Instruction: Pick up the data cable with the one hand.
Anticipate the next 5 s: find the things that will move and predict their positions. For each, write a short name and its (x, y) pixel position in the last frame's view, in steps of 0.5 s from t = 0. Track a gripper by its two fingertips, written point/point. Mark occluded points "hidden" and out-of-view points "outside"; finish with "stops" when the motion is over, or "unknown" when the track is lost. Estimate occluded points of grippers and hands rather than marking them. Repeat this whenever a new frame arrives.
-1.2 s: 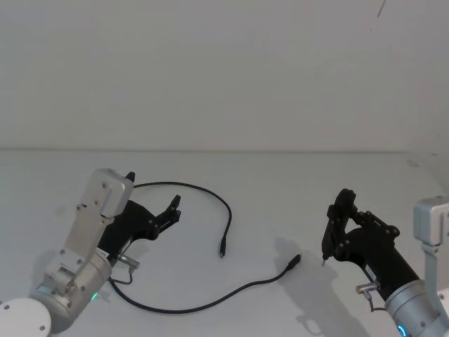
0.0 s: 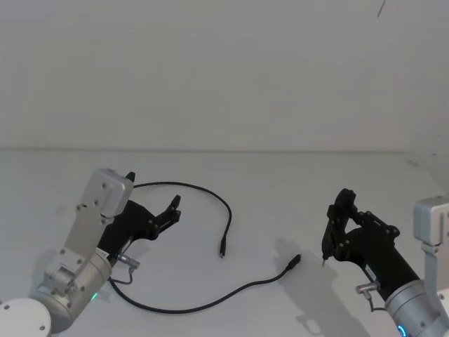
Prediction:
black electric screwdriver: (336, 223) (336, 223) (336, 223) (336, 223) (336, 223) (336, 221) (336, 220) (336, 221) (336, 222) (335, 216) (332, 200)
robot's left gripper: (135, 172)/(179, 196) (152, 178)/(194, 205) (182, 205)/(219, 237) (204, 228)/(237, 264) (218, 237)/(249, 273) (228, 251)/(258, 286) (237, 258)/(266, 293) (245, 264)/(267, 291) (252, 273)/(260, 283) (254, 277)/(256, 280) (249, 267)/(250, 269)
robot's right gripper: (333, 205)/(347, 202) (333, 205)/(347, 202) (333, 205)/(347, 202) (333, 205)/(347, 202) (333, 205)/(347, 202) (333, 205)/(347, 202) (333, 205)/(347, 202) (333, 205)/(347, 202) (333, 205)/(347, 202) (333, 204)/(347, 201) (331, 184)/(345, 180)

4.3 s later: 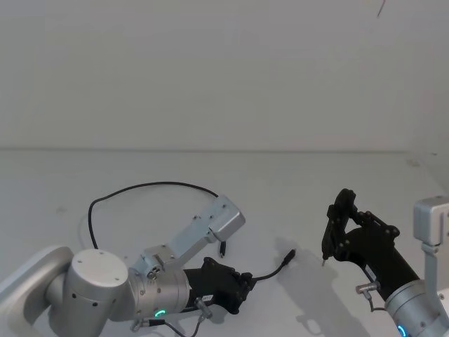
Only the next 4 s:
black data cable: (180, 246) (176, 243) (173, 239) (170, 236) stops
black electric screwdriver: (336, 223) (333, 206) (330, 189) (322, 179) (314, 176) (308, 176) (303, 176) stops
robot's left gripper: (253, 277)/(255, 280) (253, 274)/(255, 276) (242, 257)/(244, 260) (239, 251)/(241, 254) stops
robot's right gripper: (333, 205)/(347, 202) (332, 195)/(346, 191) (328, 170)/(342, 166) (319, 158)/(332, 154) (310, 157)/(323, 152) (303, 158)/(316, 154) (301, 158)/(313, 153) (299, 158)/(312, 154) (297, 159)/(310, 155)

